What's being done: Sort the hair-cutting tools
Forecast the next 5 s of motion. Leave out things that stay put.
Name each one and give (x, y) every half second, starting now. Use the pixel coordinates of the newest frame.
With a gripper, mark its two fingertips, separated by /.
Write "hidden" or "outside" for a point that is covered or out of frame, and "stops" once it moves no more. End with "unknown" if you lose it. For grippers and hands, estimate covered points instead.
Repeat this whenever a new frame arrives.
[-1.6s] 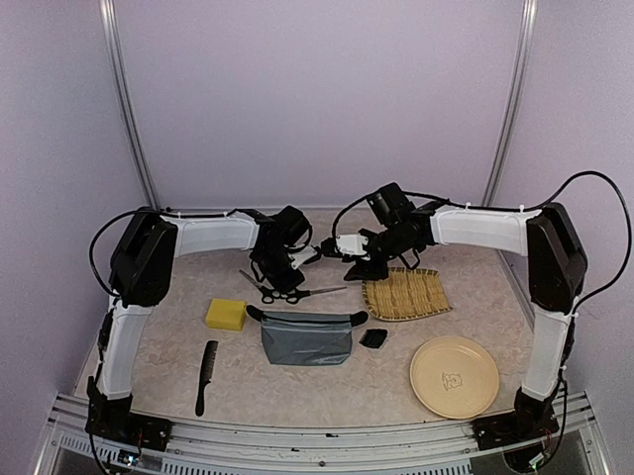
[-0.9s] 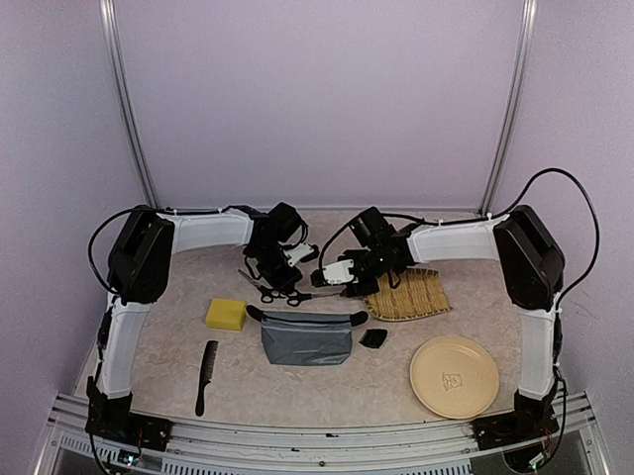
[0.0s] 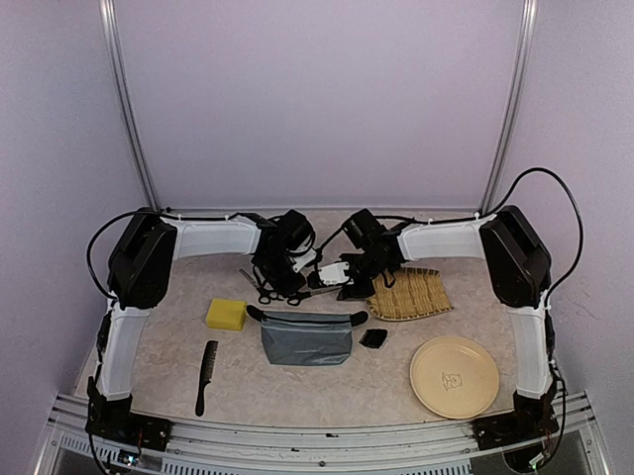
black-handled cutting scissors: (311, 294) (311, 293) (312, 291) (311, 288) (311, 287) (311, 277) (315, 268) (318, 273) (319, 278) (314, 281) (306, 300)
robot's left gripper: (290, 293)/(290, 293) (291, 291)/(291, 291) (291, 290)/(291, 290) (289, 287)/(289, 287) (278, 279)/(288, 286) (274, 228)/(287, 238) (288, 249)/(298, 262) (300, 266)/(308, 277) (310, 273)/(312, 278) (306, 281)/(307, 283) (281, 301)/(282, 304)
robot's right gripper: (340, 299)/(336, 282) (341, 298)/(336, 279) (336, 290)/(332, 274) (331, 285)/(329, 279) (330, 283)/(329, 281) (335, 275)/(335, 274) (345, 275)/(345, 274) (353, 280)/(353, 279) (352, 281)/(352, 280) (363, 284)/(361, 266) (370, 303)/(372, 294)

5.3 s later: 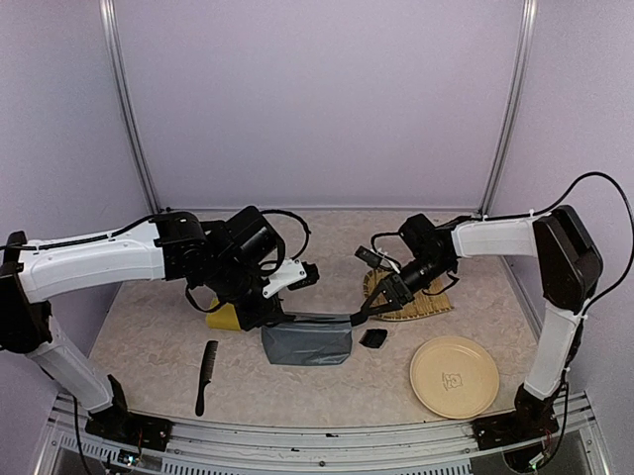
black-handled cutting scissors: (301, 319) (304, 319) (308, 323) (314, 323) (316, 321) (316, 321) (318, 319) (320, 314) (316, 311) stops
gray zippered pouch: (307, 335) (309, 336) (311, 337) (315, 336) (317, 335) (317, 335) (317, 332) (319, 328) (315, 325) stops
robot's left gripper: (279, 317)/(280, 319) (281, 320)/(282, 323) (285, 319)/(286, 321) (293, 320)/(294, 322) (294, 314)/(295, 316) (294, 317)/(295, 319) (295, 318)/(296, 320) (304, 311)/(305, 313) (290, 305)/(290, 307) (287, 307)/(288, 310) (300, 303)/(300, 306)
robot's right gripper: (363, 313)/(364, 310) (358, 313)/(358, 312) (358, 319)/(358, 319) (356, 317)/(356, 317) (362, 320)/(364, 316) (365, 325)/(366, 324) (361, 319)/(361, 319) (360, 320)/(360, 320) (355, 315)/(355, 315) stops

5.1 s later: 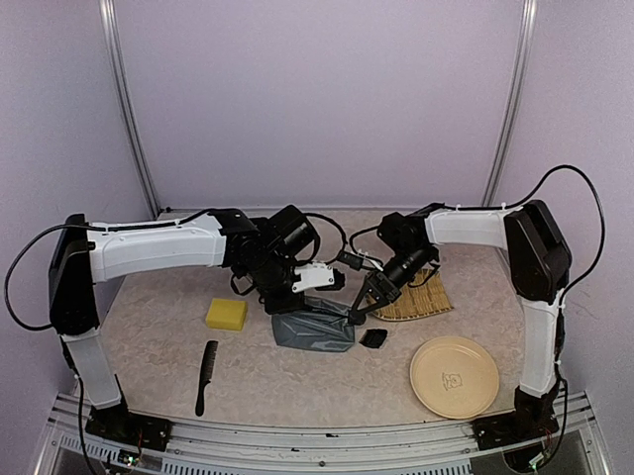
robot's left gripper: (299, 302)/(300, 309) (293, 283)/(295, 302) (250, 230)/(266, 241) (248, 271)/(264, 271) (255, 282)/(266, 280) (262, 286)/(268, 285) (265, 289)/(269, 288) (266, 289)/(268, 288) (261, 286)/(270, 285) (265, 288)/(272, 287) (273, 280)/(274, 280)
robot's right gripper: (353, 315)/(353, 315) (352, 313)/(352, 313) (354, 313)/(354, 312) (348, 275)/(350, 265) (301, 316)/(302, 300) (295, 314)/(297, 300) (290, 311)/(293, 300) (294, 300)/(294, 298) (299, 300)/(299, 298) stops

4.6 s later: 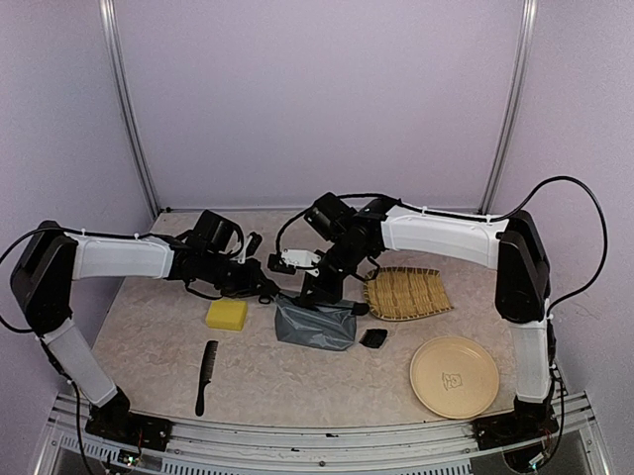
black-handled thinning scissors: (262, 289) (262, 289) (262, 289) (262, 289) (262, 289) (262, 289) (261, 289) (261, 289) (262, 287) (249, 290) (247, 289)
robot's left gripper: (270, 290)/(272, 289) (274, 278)/(274, 278) (273, 282)/(273, 282) (273, 285)/(273, 285) (276, 289)/(277, 289) (256, 284)/(268, 282) (255, 294)/(264, 293) (257, 301)/(265, 299) (260, 296)/(263, 295) (240, 301)/(248, 300) (240, 301)/(241, 301)
robot's right gripper: (303, 303)/(303, 301) (304, 298)/(305, 296) (307, 297)/(307, 295) (307, 300)/(308, 298) (308, 311)/(310, 298) (326, 284)/(328, 268) (345, 280)/(347, 264) (344, 281)/(346, 265) stops

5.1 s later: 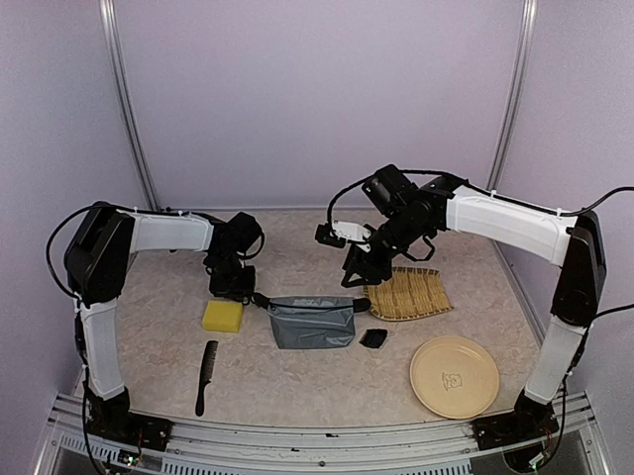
black-handled thinning scissors: (247, 289) (248, 287) (248, 287) (248, 287) (248, 290) (254, 298) (263, 293) (263, 293) (263, 293) (261, 297) (258, 303)
robot's left gripper: (240, 300)/(241, 300) (244, 270)/(245, 270) (257, 286)/(266, 285) (259, 291)/(264, 291) (257, 300)/(261, 300) (258, 308)/(258, 308) (262, 265)/(262, 265) (252, 289)/(261, 289) (254, 299)/(261, 299) (253, 302)/(260, 302) (251, 308)/(260, 308)

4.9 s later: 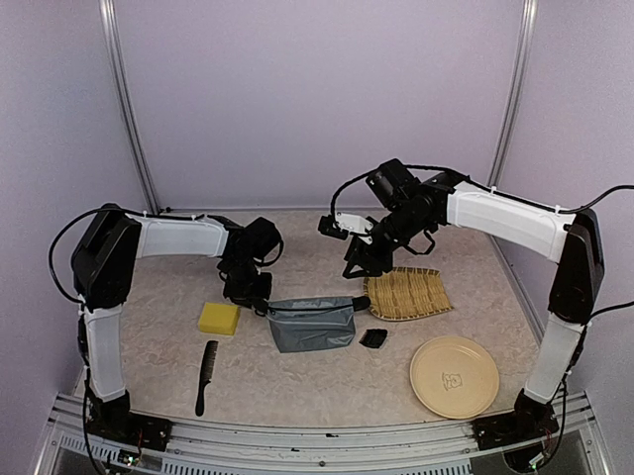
black-handled thinning scissors: (258, 303) (258, 304) (258, 308) (238, 322) (242, 354) (262, 391) (269, 395) (268, 399) (268, 399) (288, 399) (309, 399)
yellow sponge: (219, 319) (219, 319) (219, 319) (209, 323) (203, 326) hidden hidden (202, 327) stops
robot's left gripper: (252, 307)/(260, 308) (254, 307)/(262, 307) (254, 317)/(261, 317) (234, 331)/(236, 331) (233, 359)/(233, 359) (254, 400)/(256, 401) (226, 332)/(238, 331) (198, 294)/(211, 291) (199, 299)/(212, 297) (201, 300)/(214, 299) (206, 303)/(219, 302)
robot's right gripper: (346, 275)/(349, 259) (346, 276)/(348, 260) (345, 277)/(348, 262) (343, 280)/(345, 265) (325, 348)/(318, 329) (328, 425)/(313, 409) (294, 415)/(286, 398) (260, 410)/(255, 391) (273, 414)/(268, 394) (291, 411)/(282, 389) (329, 409)/(317, 387)

